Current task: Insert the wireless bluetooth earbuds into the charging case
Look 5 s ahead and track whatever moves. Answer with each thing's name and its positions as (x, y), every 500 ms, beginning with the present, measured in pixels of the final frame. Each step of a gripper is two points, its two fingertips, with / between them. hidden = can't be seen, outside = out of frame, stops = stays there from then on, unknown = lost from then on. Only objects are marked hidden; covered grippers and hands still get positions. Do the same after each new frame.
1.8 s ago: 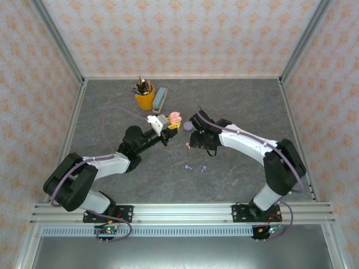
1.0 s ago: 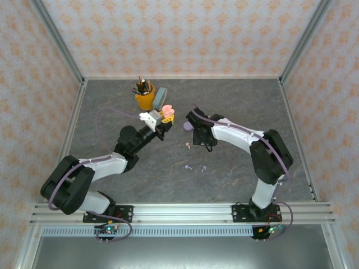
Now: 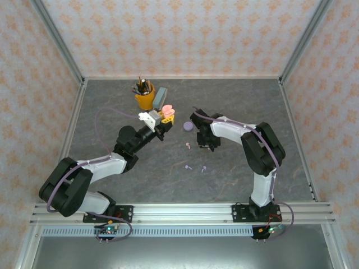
robot's right gripper: (205, 145)/(211, 145) (206, 145)/(209, 145) (207, 146)/(210, 146) (205, 146)/(212, 146) (205, 144)/(212, 143) (206, 146)/(212, 145) (206, 147)/(211, 146) (207, 146)/(210, 146) (208, 146)/(211, 146) (205, 135)/(208, 135) (201, 114)/(203, 115)

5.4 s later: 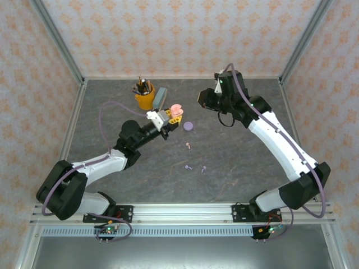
robot's left gripper: (178, 112)/(181, 115) (180, 107)/(183, 110) (181, 105)/(184, 109) (181, 105)/(184, 109) (181, 105)/(184, 109) (181, 106)/(184, 109) (182, 107)/(184, 111) (182, 108)/(185, 111) (182, 108)/(185, 111) (182, 108)/(185, 111) (181, 111)/(183, 114)
robot's right gripper: (200, 98)/(203, 99) (195, 90)/(197, 91) (187, 93)/(189, 94) (183, 97)/(185, 98) (183, 100)/(185, 101) (181, 101)/(183, 102) (182, 103)/(184, 103) (182, 104)/(186, 105) (183, 104)/(186, 105) (189, 108)/(190, 108) (204, 124)/(205, 125)

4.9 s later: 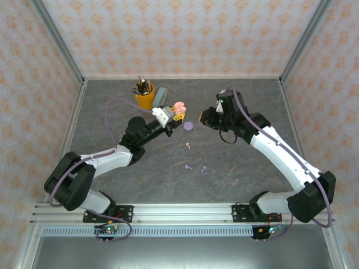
pink charging case: (179, 108) (178, 112) (180, 117) (181, 118) stops
robot's left gripper: (181, 109)/(184, 113) (180, 113)/(182, 117) (182, 119)/(184, 122) (182, 121)/(184, 124) stops
robot's right gripper: (202, 118)/(203, 118) (207, 141)/(208, 141) (207, 148)/(208, 148) (208, 157)/(210, 157) (205, 155)/(210, 156) (206, 151)/(213, 153) (202, 150)/(210, 153) (203, 153)/(210, 155) (204, 155)/(210, 157) stops

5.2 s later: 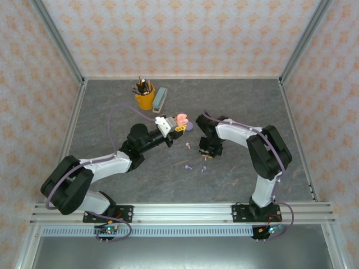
pink charging case: (182, 119) (182, 120) (182, 121) (182, 121) (182, 121) (182, 121) (182, 121) (182, 120) (183, 120) (184, 116) (186, 112)
robot's left gripper: (183, 121)/(186, 125) (183, 122)/(185, 126) (184, 123)/(186, 126) (184, 123)/(186, 126) (184, 123)/(186, 126) (184, 123)/(186, 126) (184, 123)/(186, 126) (184, 122)/(186, 126) (184, 122)/(186, 126) (185, 117)/(188, 121) (187, 109)/(190, 113)
robot's right gripper: (206, 155)/(209, 156) (206, 156)/(209, 156) (208, 154)/(213, 155) (207, 155)/(212, 156) (207, 155)/(211, 155) (208, 155)/(210, 155) (205, 148)/(207, 149) (203, 139)/(205, 139) (207, 125)/(209, 125) (206, 110)/(208, 110) (202, 104)/(204, 104)

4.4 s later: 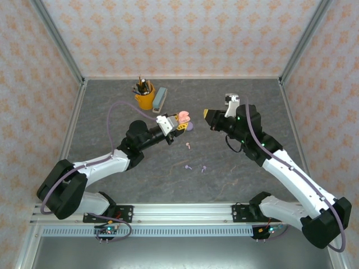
pink charging case: (183, 117) (186, 113) (188, 109) (189, 107) (189, 107) (190, 107) (190, 107) (187, 107) (176, 107) (163, 107) (161, 107)
pink earbud: hidden hidden (195, 108) hidden hidden hidden hidden hidden (177, 109) (164, 109) (162, 109)
robot's left gripper: (185, 119)/(187, 122) (187, 110)/(189, 114) (190, 109)/(192, 113) (191, 107)/(194, 112) (191, 107)/(194, 111) (193, 108)/(195, 112) (193, 109)/(195, 113) (192, 109)/(194, 113) (176, 107)/(179, 110) (163, 107)/(167, 110) (163, 108)/(166, 111)
robot's right gripper: (206, 111)/(208, 111) (204, 105)/(206, 105) (199, 103)/(200, 103) (196, 103)/(198, 103) (194, 103)/(196, 102) (194, 106)/(195, 105) (192, 107)/(197, 105) (199, 100)/(209, 101) (197, 121)/(207, 125) (183, 137)/(193, 137) (186, 144)/(194, 143)

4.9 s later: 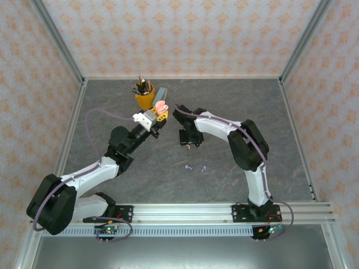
robot's right gripper: (185, 143)/(194, 142) (186, 145)/(194, 144) (186, 144)/(192, 143) (186, 144)/(191, 144) (187, 144)/(190, 144) (186, 146)/(193, 144) (186, 146)/(193, 145) (187, 146)/(193, 145) (188, 146)/(191, 146) (192, 146)/(194, 146) (194, 128)/(196, 128)

